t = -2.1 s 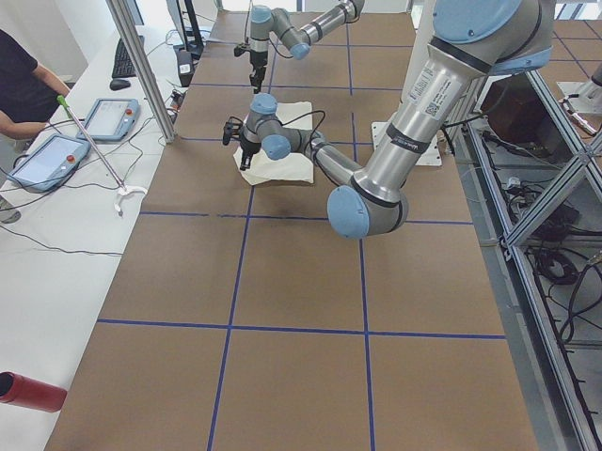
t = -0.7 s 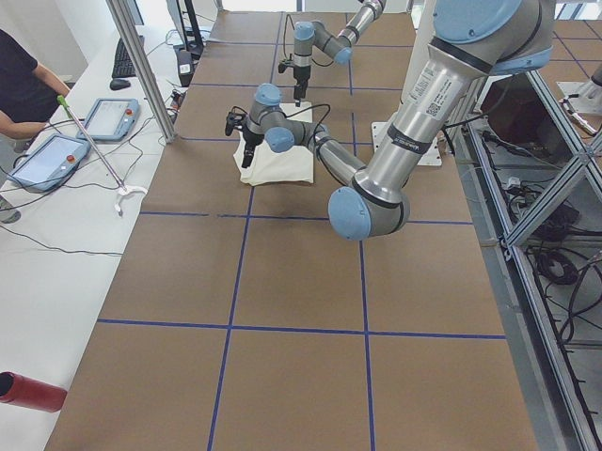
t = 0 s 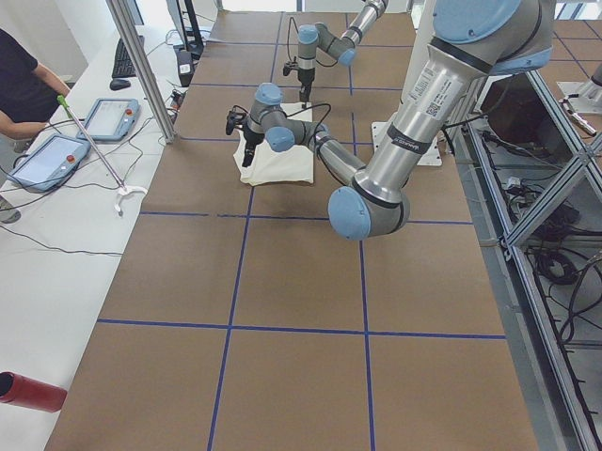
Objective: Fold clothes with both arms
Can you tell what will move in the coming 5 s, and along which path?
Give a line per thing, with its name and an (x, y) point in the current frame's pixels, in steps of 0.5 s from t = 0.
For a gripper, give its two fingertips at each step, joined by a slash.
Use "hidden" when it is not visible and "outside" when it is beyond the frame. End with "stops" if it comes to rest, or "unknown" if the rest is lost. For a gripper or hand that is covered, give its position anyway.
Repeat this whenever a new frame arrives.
cream cloth garment: (277, 143) (291, 137) (305, 130) (319, 124) (321, 123) (321, 123) (321, 123) (321, 123) (319, 124) (315, 125) (312, 126)
robot's left gripper: (245, 166)/(248, 148) (245, 166)/(248, 148) (245, 166)/(248, 148) (247, 165)/(250, 147) (279, 162)/(278, 143) (327, 159)/(321, 143) (332, 160)/(326, 147) (327, 164)/(321, 152) (326, 166)/(322, 157) (324, 161)/(324, 160) (302, 161)/(302, 161)
robot's right gripper: (304, 109)/(307, 103) (310, 105)/(310, 105) (348, 95)/(348, 95) (374, 94)/(374, 91) (350, 88)/(351, 82) (331, 78)/(334, 74) stops

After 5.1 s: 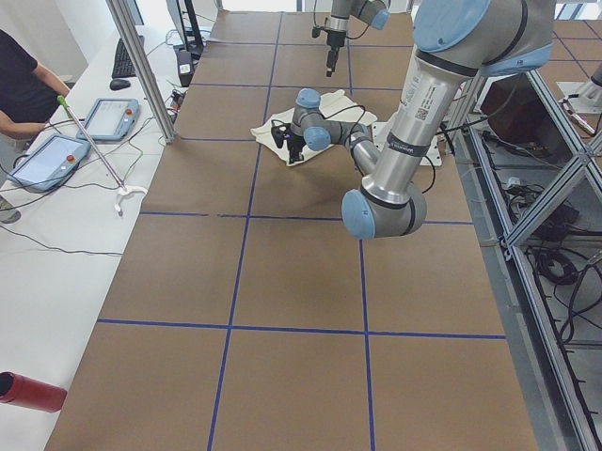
cream cloth garment: (311, 126) (301, 132) (290, 137) stops
robot's left gripper: (292, 163)/(292, 162) (251, 158)/(251, 158) (235, 154)/(235, 154) (232, 154)/(232, 154) (230, 156)/(229, 151) (233, 159)/(234, 142) (248, 158)/(251, 139) (267, 160)/(271, 140) stops
robot's right gripper: (329, 77)/(332, 73) (328, 77)/(331, 73) (328, 78)/(331, 73) (328, 78)/(331, 73) (327, 83)/(330, 77) (326, 91)/(329, 84) (325, 105)/(328, 94) (328, 119)/(329, 106) (330, 124)/(331, 110) (333, 126)/(333, 111) (335, 125)/(335, 110)

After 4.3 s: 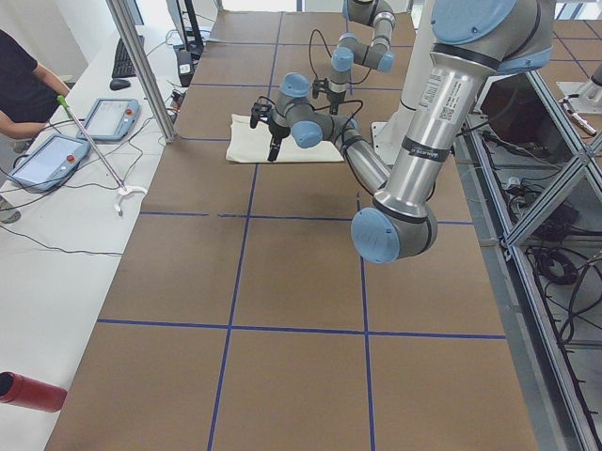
robot's left gripper: (270, 160)/(274, 141) (271, 160)/(275, 141) (272, 160)/(277, 140) (273, 160)/(277, 140) (276, 159)/(280, 140) (281, 158)/(285, 138) (282, 157)/(286, 137) (309, 157)/(307, 138) (342, 156)/(333, 139) (347, 159)/(339, 144) (348, 161)/(340, 148)
robot's right gripper: (332, 126)/(333, 111) (334, 125)/(334, 111) (335, 125)/(335, 110) (332, 122)/(332, 106) (331, 117)/(331, 101) (328, 113)/(327, 97) (318, 108)/(318, 92) (320, 96)/(319, 82) (325, 88)/(324, 75) stops

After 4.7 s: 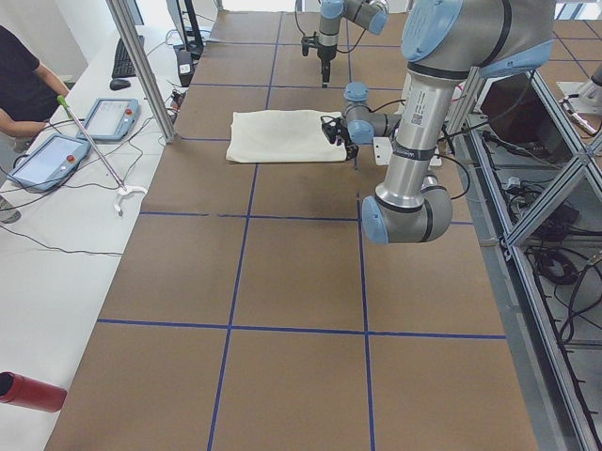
robot's left gripper: (347, 160)/(339, 146) (348, 161)/(340, 149) (346, 162)/(339, 152) (345, 161)/(340, 153) (342, 157)/(342, 157) (343, 152)/(343, 151) (344, 150)/(344, 149) (344, 149)/(344, 148) (344, 148)/(344, 147) stops
robot's right gripper: (325, 88)/(324, 75) (325, 88)/(324, 75) (325, 88)/(324, 75) (324, 88)/(324, 75) (325, 88)/(324, 75) (328, 95)/(331, 82) (330, 109)/(338, 99) (327, 117)/(337, 107) (330, 121)/(339, 111) stops

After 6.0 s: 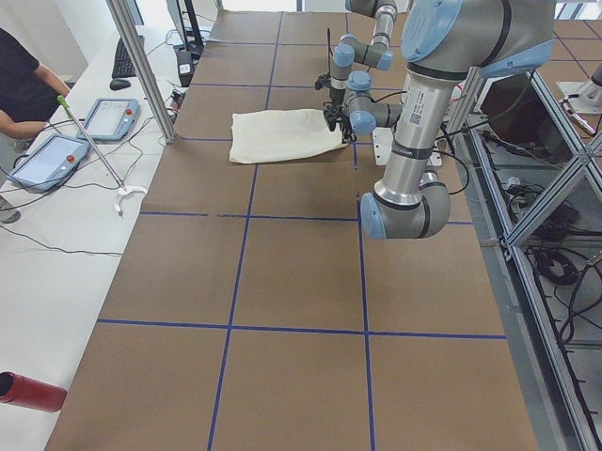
cream cloth garment: (288, 135) (288, 135) (288, 135) (289, 134) (290, 133) (304, 135) (307, 137) (304, 140) (298, 141) (290, 143) (282, 144)
robot's left gripper: (344, 143)/(344, 142) (344, 142)/(344, 142) (344, 142)/(344, 142) (344, 142)/(344, 142) (345, 140)/(345, 140) (356, 128)/(356, 127) (372, 123)/(372, 122) (351, 124)/(351, 124) (312, 127)/(312, 127) (288, 131)/(288, 130) (271, 141)/(271, 141)
robot's right gripper: (331, 124)/(340, 113) (331, 123)/(340, 113) (332, 123)/(339, 116) (334, 120)/(334, 120) (332, 116)/(333, 116) (341, 109)/(341, 109) (355, 107)/(355, 107) (339, 107)/(340, 106) (307, 107)/(307, 107) (286, 109)/(286, 109) (265, 117)/(267, 117)

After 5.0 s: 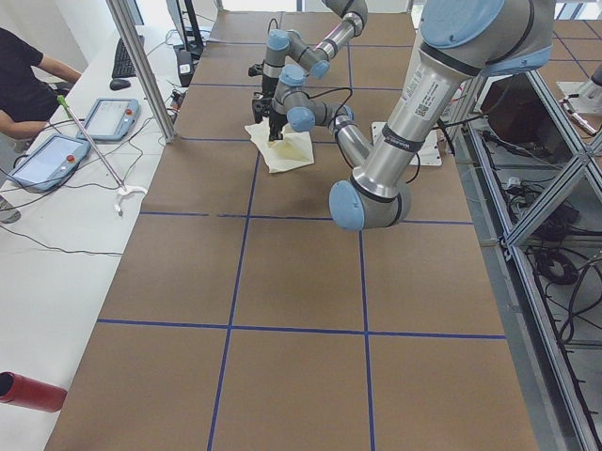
robot's left gripper: (271, 141)/(271, 140) (264, 155)/(262, 144) (246, 165)/(246, 146) (245, 162)/(246, 141) (245, 162)/(246, 141) (245, 162)/(247, 142) (248, 161)/(249, 141) (286, 151)/(284, 130) (294, 148)/(292, 127) (287, 154)/(285, 134) (290, 152)/(287, 132)
robot's right gripper: (266, 117)/(267, 117) (250, 110)/(259, 107) (252, 104)/(265, 98) (281, 121)/(290, 109) (277, 127)/(282, 112) (258, 127)/(263, 112) (245, 117)/(249, 102) (235, 101)/(239, 88) (233, 85)/(237, 73) stops

